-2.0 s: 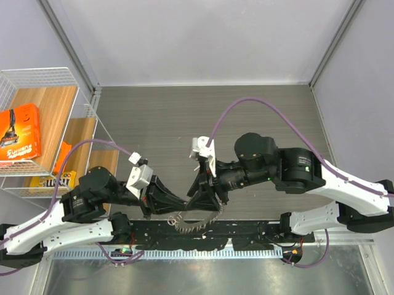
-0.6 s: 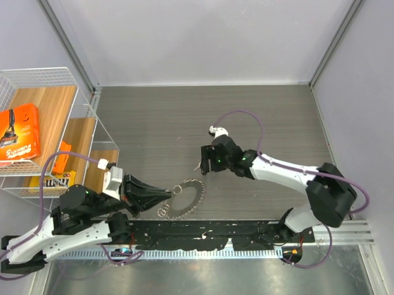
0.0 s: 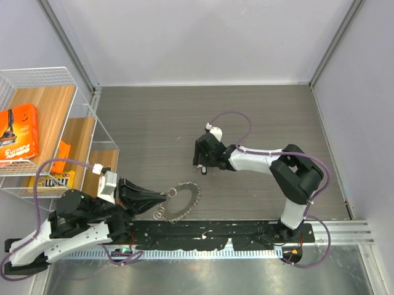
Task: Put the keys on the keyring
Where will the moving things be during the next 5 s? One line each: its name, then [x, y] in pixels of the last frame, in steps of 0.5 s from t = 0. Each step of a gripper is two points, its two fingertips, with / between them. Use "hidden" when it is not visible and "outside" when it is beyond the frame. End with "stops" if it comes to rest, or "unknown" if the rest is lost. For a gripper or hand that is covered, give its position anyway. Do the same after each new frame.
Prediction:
key with black tag: [201, 169] [201, 169] [201, 172] [200, 176] [200, 176] [200, 176] [198, 175] [199, 175] [207, 169] [213, 177] [220, 198]
robot's right gripper: [194, 161]/[207, 162] [199, 161]/[207, 162] [202, 162]/[203, 162] [204, 163]/[212, 164] [203, 174]/[214, 175] [198, 170]/[208, 173] [200, 172]/[205, 173] [203, 173]/[203, 173] [210, 161]/[210, 161] [220, 168]/[220, 167] [222, 195]/[222, 194]

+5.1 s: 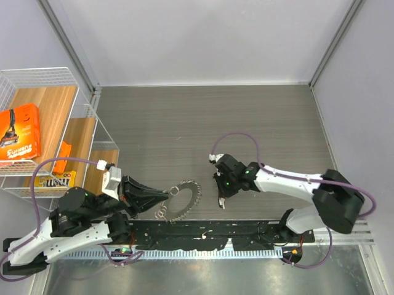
metal disc with keyrings: [180, 201] [180, 201] [180, 201] [180, 201] [180, 201] [181, 200] [183, 199] [186, 198] [186, 203] [191, 209] [191, 210]
key with black tag: [222, 202] [219, 199] [219, 199] [219, 199] [218, 197] [217, 184] [218, 199] [211, 205] [198, 204] [193, 205] [194, 205]
robot's left gripper: [169, 194]/[169, 194] [169, 194]/[169, 194] [169, 194]/[169, 194] [169, 194]/[169, 194] [169, 194]/[169, 194] [169, 193]/[169, 193] [174, 192]/[174, 192] [176, 191]/[176, 191] [180, 196]/[180, 196] [183, 205]/[183, 205] [184, 205]/[184, 205]
robot's right gripper: [221, 196]/[221, 195] [213, 189]/[217, 187] [215, 190]/[219, 188] [216, 193]/[220, 191] [217, 194]/[218, 193] [218, 185]/[218, 184] [220, 195]/[220, 195] [213, 201]/[213, 201] [198, 200]/[198, 200] [192, 199]/[192, 198] [190, 200]/[190, 199]

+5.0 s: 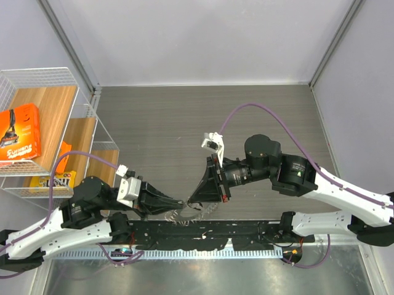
metal disc with keyrings: [191, 210] [190, 211] [184, 214] [175, 213] [177, 218] [177, 216] [177, 216] [180, 215] [181, 215] [180, 212] [181, 211]
key with black tag: [194, 205] [196, 206] [195, 207] [187, 215] [185, 211] [188, 208] [186, 206] stops
robot's right gripper: [190, 200]/[190, 199] [187, 198]/[187, 198] [187, 199]/[187, 199] [186, 207]/[186, 207] [187, 205]/[187, 205] [188, 201]/[189, 200] [186, 200]/[186, 200] stops

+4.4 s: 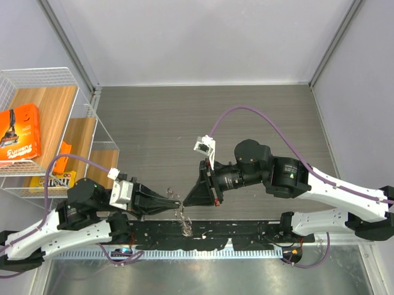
metal disc with keyrings: [180, 213] [181, 211] [182, 210] [182, 208] [180, 202] [179, 203] [180, 207] [185, 202] [185, 201] [184, 201] [185, 197]
key with black tag: [182, 208] [184, 207] [186, 206] [186, 204] [184, 202] [182, 201] [188, 199] [187, 197] [185, 197] [184, 196] [182, 193]
robot's left gripper: [180, 203]/[180, 203] [182, 203]/[182, 203] [183, 203]/[183, 203] [183, 198]/[183, 198] [180, 187]/[181, 199] [176, 184]/[178, 198] [175, 185]/[176, 200] [181, 189]/[181, 198] [181, 191]/[181, 196] [181, 192]/[181, 192] [182, 189]/[182, 189]
robot's right gripper: [184, 203]/[184, 203] [184, 201]/[184, 201] [183, 201]/[183, 201] [181, 196]/[181, 196] [178, 192]/[178, 192] [180, 190]/[180, 190] [185, 187]/[186, 187] [184, 186]/[184, 186] [181, 185]/[181, 184] stops

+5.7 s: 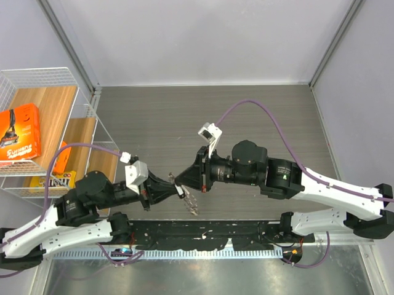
metal disc with keyrings: [184, 195] [181, 195] [178, 196] [177, 198] [179, 197] [179, 197] [180, 196] [179, 198] [179, 198] [183, 202] [185, 204]
key with black tag: [180, 191] [178, 192] [174, 195] [172, 196] [173, 197] [174, 197] [174, 198] [174, 198] [176, 198] [188, 199] [195, 200]
robot's left gripper: [182, 188]/[182, 188] [179, 188]/[179, 188] [177, 188]/[177, 188] [175, 189]/[175, 189] [177, 190]/[177, 190] [177, 189]/[177, 189] [177, 190]/[177, 190] [177, 190]/[177, 190] [177, 189]/[177, 189] [176, 187]/[176, 187] [173, 183]/[173, 183]
robot's right gripper: [176, 180]/[176, 180] [174, 182]/[174, 182] [175, 184]/[175, 184] [175, 187]/[175, 187] [176, 188]/[176, 187] [176, 187]/[176, 186] [174, 189]/[174, 188] [174, 191]/[176, 187] [177, 192]/[179, 187] [184, 187]/[187, 181] [194, 189]/[200, 182]

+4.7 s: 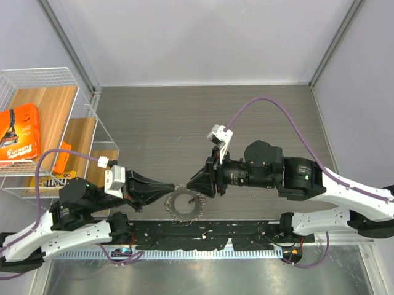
metal disc with keyrings: [185, 204] [185, 204] [185, 204] [185, 204] [185, 204] [186, 205] [188, 205] [190, 203] [196, 198] [196, 195] [193, 195]
key with black tag: [194, 199] [195, 200] [195, 200] [195, 200] [198, 201] [201, 202] hidden hidden [204, 189] [203, 186] [201, 183]
robot's left gripper: [175, 187]/[175, 187] [178, 180]/[180, 182] [183, 180]/[188, 185] [183, 180]/[189, 185] [182, 180]/[188, 185] [182, 179]/[187, 185] [181, 179]/[187, 185] [180, 178]/[185, 184] [177, 177]/[182, 184] [183, 181]/[187, 190] [186, 182]/[190, 193]
robot's right gripper: [187, 185]/[191, 179] [206, 192]/[215, 186] [200, 191]/[211, 186] [197, 194]/[207, 189] [197, 196]/[206, 191] [200, 200]/[205, 197] [202, 198]/[205, 196] [199, 187]/[200, 186] [201, 184]/[201, 183] [197, 178]/[198, 178] [196, 174]/[196, 174]

